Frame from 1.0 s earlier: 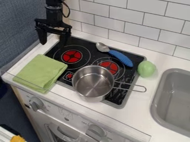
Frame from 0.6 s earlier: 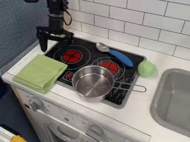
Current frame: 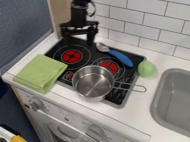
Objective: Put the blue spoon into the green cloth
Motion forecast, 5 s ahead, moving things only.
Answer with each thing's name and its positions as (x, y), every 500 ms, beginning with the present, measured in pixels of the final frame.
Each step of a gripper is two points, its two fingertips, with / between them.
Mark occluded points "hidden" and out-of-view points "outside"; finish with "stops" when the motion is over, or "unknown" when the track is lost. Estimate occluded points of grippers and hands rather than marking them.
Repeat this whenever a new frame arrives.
blue-handled spoon: (115, 54) (115, 54) (115, 54) (115, 54) (117, 54) (122, 53) (117, 49) (107, 42) (79, 44) (52, 50) (45, 59)
black robot gripper: (67, 44)/(90, 46) (92, 48)/(111, 44) (112, 50)/(129, 44) (110, 56)/(127, 50) (112, 59)/(126, 54) (116, 58)/(126, 55) (114, 55)/(122, 51) (104, 47)/(112, 43) (75, 49)/(83, 46) (48, 56)/(56, 53) (39, 64)/(51, 62)

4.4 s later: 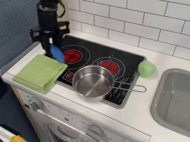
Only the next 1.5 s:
blue-handled spoon: (53, 48) (47, 57) (40, 67) (38, 71)
black robot gripper: (49, 55)/(58, 51) (41, 63)/(52, 60) (33, 71)/(46, 69) (28, 65)/(49, 63)

